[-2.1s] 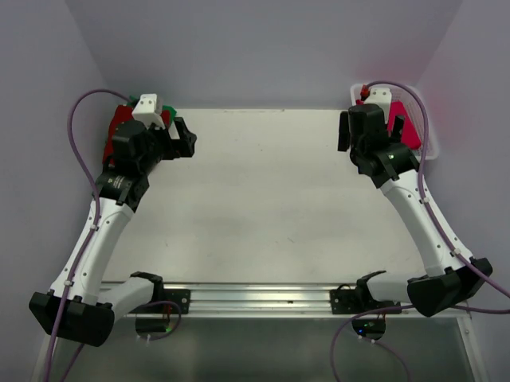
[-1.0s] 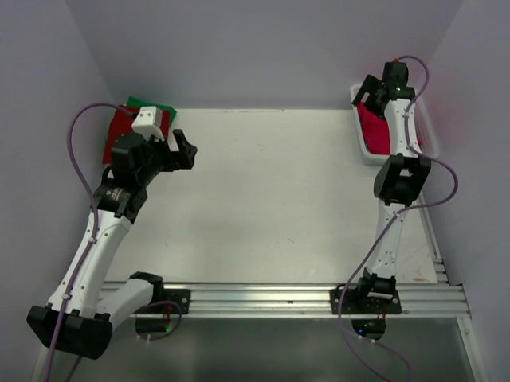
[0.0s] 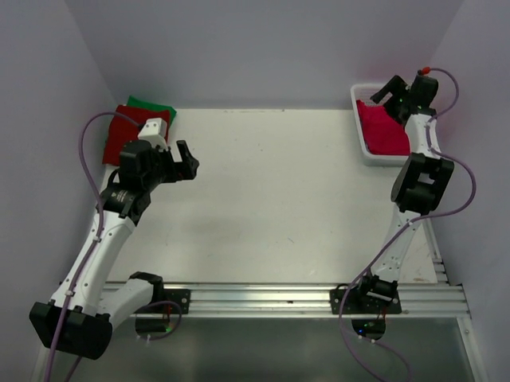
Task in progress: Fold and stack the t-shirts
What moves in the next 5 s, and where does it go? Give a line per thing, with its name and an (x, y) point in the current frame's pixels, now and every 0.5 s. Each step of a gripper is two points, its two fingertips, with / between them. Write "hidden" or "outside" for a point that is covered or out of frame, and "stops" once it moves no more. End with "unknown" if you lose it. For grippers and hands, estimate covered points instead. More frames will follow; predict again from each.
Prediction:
crimson t-shirt: (388, 128) (388, 128) (387, 128) (380, 128) (339, 133) (262, 185) (276, 195) (285, 201) stops
robot's left gripper: (169, 163)/(197, 162) (170, 166)/(197, 164) (170, 166)/(197, 165) (172, 168)/(199, 167) (173, 169)/(200, 167) (164, 166)/(192, 164) (157, 167)/(185, 164) (188, 181)/(211, 182) (220, 206)/(240, 208) (213, 209)/(235, 208) (230, 198)/(250, 196)
robot's right gripper: (371, 99)/(387, 112) (368, 109)/(385, 119) (373, 134)/(373, 134) (372, 120)/(372, 120) (333, 107)/(333, 107) (270, 154)/(270, 154) (289, 137)/(289, 137) (312, 170)/(312, 170) (315, 168)/(315, 168) stops

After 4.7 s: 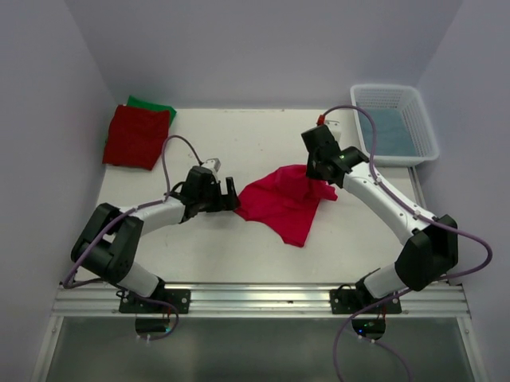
crimson t-shirt: (285, 201) (289, 203) (268, 179) (244, 177) (225, 180) (224, 174) (224, 171) (222, 174) (230, 175) (238, 176) (238, 184)
robot's left gripper: (217, 205)/(239, 204) (249, 199)/(259, 199) (243, 194)/(243, 194) (200, 115)/(200, 115) (196, 118)/(196, 118) (192, 103)/(192, 103) (195, 104)/(195, 104) (187, 111)/(187, 111) (190, 117)/(190, 117) (192, 118)/(192, 118) (180, 111)/(180, 111)
robot's right gripper: (315, 172)/(315, 172) (316, 173)/(316, 173) (318, 173)/(318, 173) (309, 175)/(326, 176) (265, 198)/(283, 195) (247, 250)/(263, 241) (192, 299)/(201, 283) (191, 234)/(204, 217) (229, 211)/(242, 192) (265, 215)/(282, 196) (312, 208)/(338, 193)

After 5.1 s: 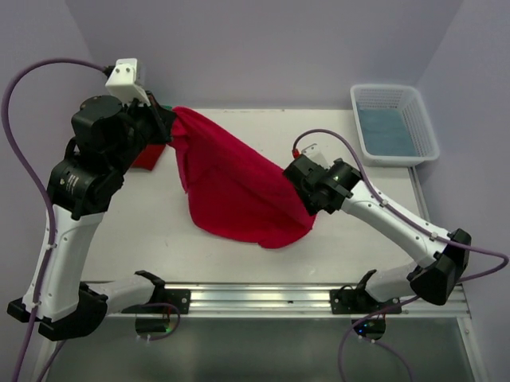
crimson t-shirt: (237, 186) (200, 199) (202, 200) (202, 200) (202, 200) (202, 200) (206, 202) (219, 205) (240, 207) (251, 209) (250, 209)
robot's left gripper: (173, 111)/(173, 111) (166, 128)/(166, 128) (172, 135)/(172, 135) (171, 135)/(171, 135) (170, 136)/(170, 136) (171, 137)/(171, 137) (172, 139)/(172, 139) (179, 148)/(179, 148) (192, 154)/(192, 154) (190, 164)/(190, 164) (173, 159)/(180, 153)
robot's right gripper: (321, 203)/(347, 190) (282, 204)/(304, 194) (241, 196)/(251, 192) (227, 180)/(235, 177) (242, 185)/(250, 182) (238, 188)/(244, 186) (239, 188)/(239, 188) (259, 181)/(259, 181) (301, 202)/(301, 202) (312, 206)/(312, 206) (315, 201)/(315, 201)

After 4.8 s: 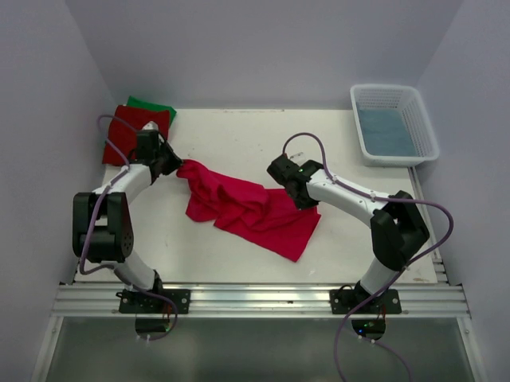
robot's left gripper: (182, 162)/(182, 162) (172, 155)/(190, 141) (186, 165)/(210, 161) (183, 200)/(198, 190) (188, 198)/(198, 187) (189, 198)/(197, 187) (191, 192)/(198, 182) (195, 197)/(201, 186) (199, 192)/(202, 186) (203, 187)/(204, 184) (204, 187)/(204, 187)

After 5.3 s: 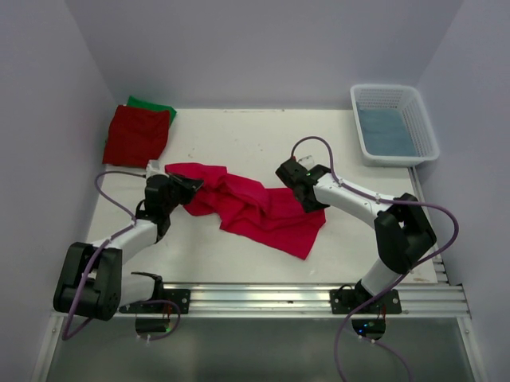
robot's right gripper: (317, 207)/(324, 205) (319, 211)/(324, 210) (327, 215)/(331, 214) (317, 208)/(327, 206) (320, 217)/(329, 217) (319, 216)/(323, 216) (323, 216)/(323, 216) (326, 212)/(326, 212) stops

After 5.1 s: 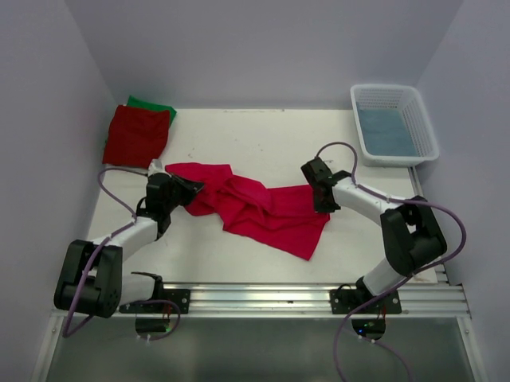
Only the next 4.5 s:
crimson t-shirt: (252, 207) (254, 206) (254, 200) (249, 187) (249, 202) (239, 200) (224, 196) (238, 215) (250, 211) (258, 200)
robot's left gripper: (202, 184)/(202, 184) (197, 168)/(197, 168) (167, 132)/(167, 132) (102, 130)/(102, 130) (116, 83)/(116, 83) (153, 77)/(153, 77) (18, 150)/(18, 150) (153, 112)/(153, 112) (170, 144)/(170, 144) (171, 121)/(171, 121)
robot's right gripper: (326, 210)/(326, 210) (329, 195)/(329, 195) (350, 166)/(350, 166) (410, 140)/(410, 140) (392, 113)/(392, 113) (389, 105)/(389, 105) (484, 118)/(484, 118) (343, 124)/(343, 124) (335, 148)/(335, 148) (346, 125)/(346, 125)

